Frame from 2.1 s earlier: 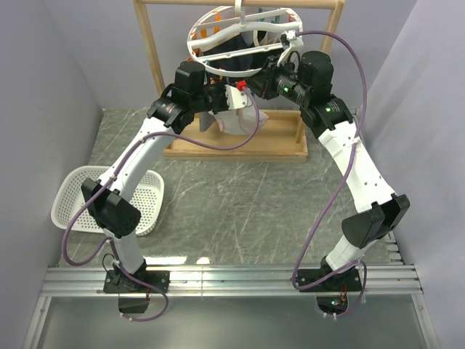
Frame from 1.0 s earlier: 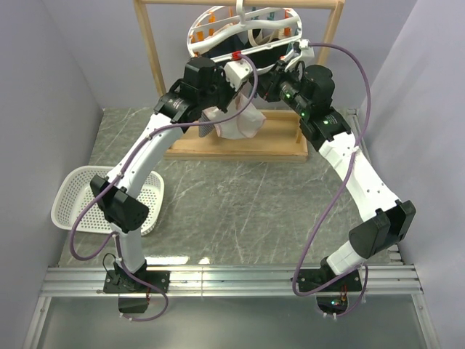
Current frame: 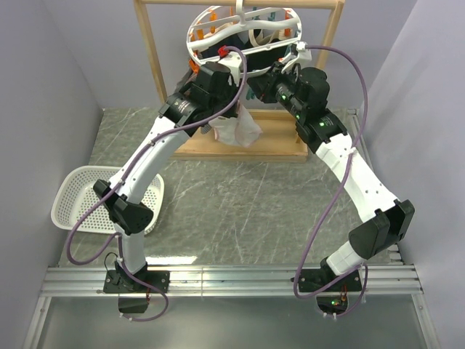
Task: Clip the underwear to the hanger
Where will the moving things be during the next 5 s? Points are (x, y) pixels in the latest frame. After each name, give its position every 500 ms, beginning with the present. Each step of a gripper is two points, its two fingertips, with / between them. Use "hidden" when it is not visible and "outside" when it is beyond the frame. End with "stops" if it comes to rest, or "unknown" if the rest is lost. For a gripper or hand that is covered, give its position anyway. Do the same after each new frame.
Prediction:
robot's left gripper: (236, 105)/(236, 105) (237, 105)/(237, 105) (239, 105)/(239, 105) (240, 101)/(240, 101) (240, 100)/(240, 100) (240, 97)/(240, 97) stops
robot's right gripper: (249, 80)/(251, 80) (248, 81)/(250, 81) (246, 83)/(248, 83) stops

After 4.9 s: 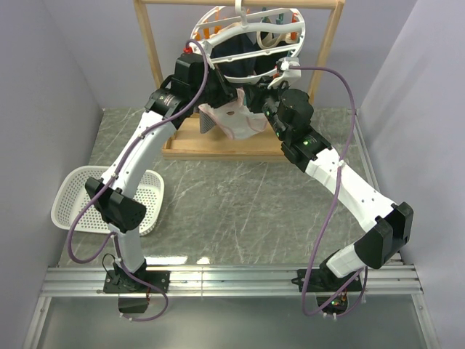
teal clothes clip: (246, 96) (246, 96) (245, 95) (245, 95) (247, 95) (249, 94) (248, 93) (249, 88) (249, 83) (251, 80) (255, 79)
robot's left gripper: (241, 95)/(241, 95) (241, 95)/(241, 95) (242, 95)/(242, 95) (243, 95)/(243, 95) (243, 96)/(243, 96) (243, 93)/(243, 93) (244, 92)/(244, 92) (242, 88)/(242, 88) (243, 91)/(243, 91) (242, 92)/(243, 90) (231, 104)/(242, 94)
robot's right gripper: (245, 86)/(248, 86) (245, 85)/(248, 85) (245, 84)/(248, 84) (245, 85)/(249, 85) (246, 87)/(250, 87) (248, 87)/(251, 87) (243, 89)/(251, 88) (233, 102)/(249, 99) (251, 93)/(273, 88) (265, 94)/(286, 88) (270, 97)/(291, 92)

